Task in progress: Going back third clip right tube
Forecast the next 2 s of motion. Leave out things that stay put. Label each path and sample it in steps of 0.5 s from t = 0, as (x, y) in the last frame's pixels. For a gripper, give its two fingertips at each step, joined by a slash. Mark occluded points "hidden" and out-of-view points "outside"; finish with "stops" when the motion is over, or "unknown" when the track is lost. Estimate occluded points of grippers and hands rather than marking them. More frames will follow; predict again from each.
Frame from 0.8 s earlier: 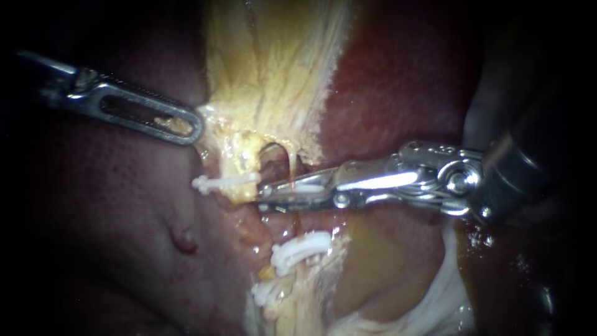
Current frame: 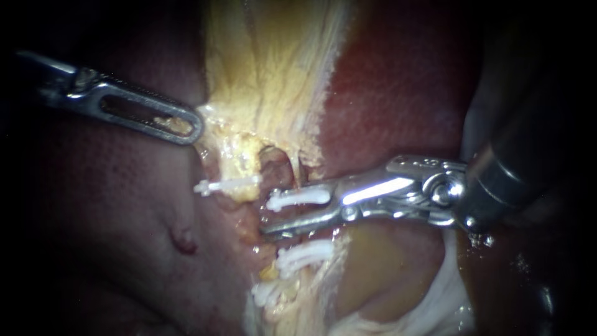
white surgical clip: (298, 198) (292, 188) (289, 184) (291, 182) (305, 181)
white surgical clip: (229, 186) (229, 184) (227, 184) (231, 184) (253, 192)
pair of white surgical clips: (305, 256) (300, 249) (297, 245) (298, 244) (306, 243)
left gripper: (201, 128)/(199, 133) (201, 128)/(198, 133) (200, 128)/(197, 133) (204, 128)/(201, 133) (231, 135)/(227, 140)
right gripper: (271, 196)/(262, 232) (293, 178)/(286, 223) (340, 160)/(337, 214) (367, 155)/(366, 213) (374, 155)/(375, 215)

